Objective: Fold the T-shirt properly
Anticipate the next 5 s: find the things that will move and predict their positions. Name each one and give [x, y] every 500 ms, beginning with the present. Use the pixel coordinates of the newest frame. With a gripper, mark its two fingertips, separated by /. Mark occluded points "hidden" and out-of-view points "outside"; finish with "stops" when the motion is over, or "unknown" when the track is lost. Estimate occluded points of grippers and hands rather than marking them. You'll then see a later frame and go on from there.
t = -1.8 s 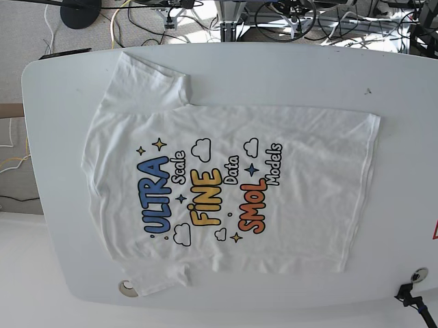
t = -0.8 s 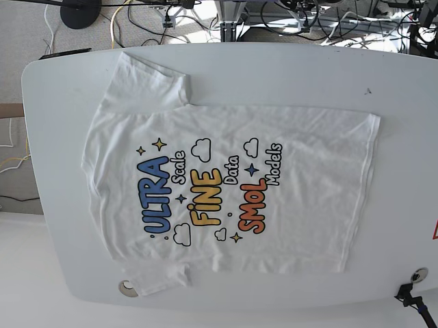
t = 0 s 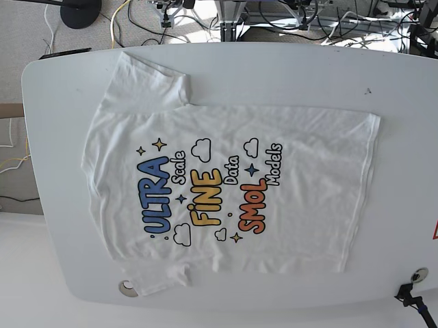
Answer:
robot's left gripper: [299, 9]/[297, 9] outside outside outside [359, 24]/[335, 17] [372, 73]/[348, 71] [388, 108]/[368, 112] [405, 113]/[387, 118] [405, 113]/[387, 118] [402, 120]/[385, 124] [389, 128]/[367, 132]
robot's right gripper: [173, 3]/[173, 3] outside outside outside [170, 16]/[143, 17] [155, 65]/[130, 61] [117, 86]/[104, 75] [117, 79]/[108, 65] [138, 76]/[129, 66] [130, 79]/[130, 78] [132, 80]/[131, 79]

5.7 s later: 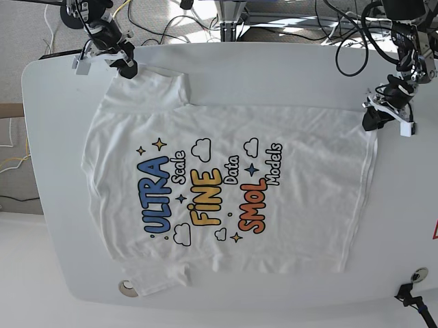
white printed T-shirt: [223, 180] [226, 170] [229, 160] [231, 157] [232, 174] [236, 186] stops
robot's left gripper: [375, 130]/[369, 131] [372, 123]/[372, 123] [368, 79]/[367, 78] [377, 116]/[376, 116] [384, 159]/[384, 159] [389, 177]/[388, 177] [386, 188]/[381, 190] [413, 212]/[386, 214] [398, 164]/[368, 157] [395, 152]/[365, 144] [399, 167]/[369, 161]
robot's right gripper: [132, 80]/[132, 79] [134, 78]/[134, 78] [137, 53]/[137, 53] [136, 108]/[136, 108] [130, 161]/[130, 161] [126, 194]/[126, 193] [135, 199]/[135, 199] [130, 217]/[109, 201] [124, 152]/[92, 149] [112, 144]/[85, 142] [110, 142]/[108, 141]

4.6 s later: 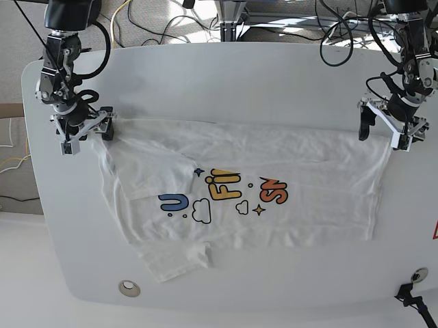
white printed T-shirt: [234, 189] [234, 189] [234, 189] [233, 191] [237, 154] [242, 122] stops
robot's left gripper: [395, 152]/[365, 144] [401, 168]/[371, 163] [404, 149]/[377, 147] [385, 155]/[377, 155] [384, 116]/[379, 115] [396, 75]/[390, 73] [411, 78]/[382, 69] [433, 151]/[401, 144] [418, 185]/[389, 184] [399, 178]/[373, 180] [390, 182]/[375, 183]
robot's right gripper: [110, 143]/[86, 142] [110, 142]/[109, 142] [111, 142]/[109, 141] [114, 138]/[112, 138] [119, 98]/[117, 99] [114, 73]/[112, 73] [112, 83]/[101, 84] [111, 135]/[87, 137] [134, 206]/[111, 206] [147, 209]/[125, 210] [132, 231]/[111, 229]

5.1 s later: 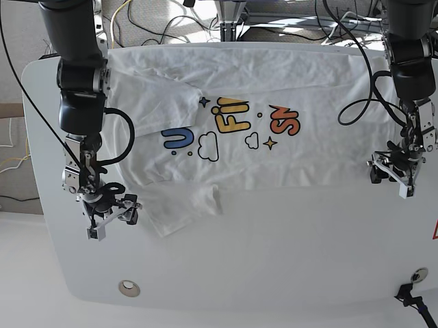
white printed T-shirt: [242, 122] [242, 122] [242, 122] [242, 122] [244, 125] [247, 123] [247, 116] [249, 108] [251, 100] [250, 97] [249, 95]
robot's left gripper: [389, 182]/[374, 183] [385, 181]/[379, 181] [384, 181]/[379, 181] [380, 178]/[379, 178] [388, 185]/[387, 185] [390, 180]/[390, 180] [391, 181]/[391, 181] [395, 164]/[395, 164] [400, 144]/[399, 144] [398, 133]/[396, 132] [435, 172]/[405, 164]
robot's right gripper: [131, 230]/[111, 226] [154, 222]/[136, 217] [171, 221]/[154, 216] [164, 221]/[164, 220] [161, 228]/[160, 228] [152, 212]/[151, 212] [147, 188]/[146, 188] [146, 165]/[145, 165] [148, 148]/[147, 148] [145, 134]/[140, 136] [139, 154]/[106, 162]

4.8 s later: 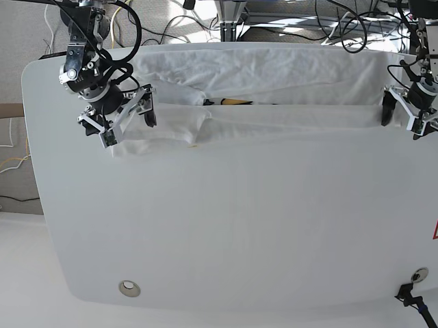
white printed T-shirt: [249, 95] [249, 95] [249, 95] [244, 121] [242, 125] [242, 125] [242, 125] [242, 125] [242, 125] [242, 126] [237, 128]
robot's left gripper: [416, 142]/[388, 130] [395, 166]/[363, 156] [359, 117]/[359, 117] [356, 147]/[356, 147] [394, 162]/[394, 162] [404, 152]/[404, 152] [415, 151]/[402, 150] [420, 120]/[394, 123] [395, 130]/[370, 133] [377, 139]/[357, 140] [348, 158]/[346, 158]
robot's right gripper: [154, 128]/[123, 137] [166, 154]/[136, 163] [161, 127]/[160, 128] [148, 151]/[147, 152] [144, 154]/[143, 154] [144, 154]/[144, 154] stops

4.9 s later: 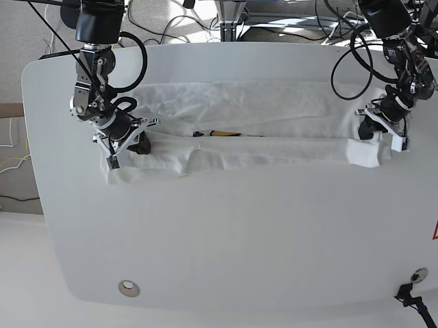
white printed T-shirt: [242, 127] [220, 132] [207, 131] [209, 131] [210, 131] [211, 131] [211, 131] [213, 131] [227, 131] [240, 132] [250, 133]
robot's left gripper: [362, 146]/[361, 145] [283, 166]/[281, 165] [253, 153]/[251, 152] [223, 171]/[199, 140] [284, 173]/[268, 158] [287, 143]/[287, 143] [300, 140]/[300, 140] stops
robot's right gripper: [147, 154]/[147, 154] [152, 154]/[152, 154] [153, 152]/[152, 152] [157, 152]/[156, 152] [157, 153]/[156, 153] [155, 159]/[154, 159] [119, 169]/[87, 165] [113, 144]/[92, 133] [150, 147]/[132, 142] [151, 153]/[149, 152] [244, 157]/[241, 158]

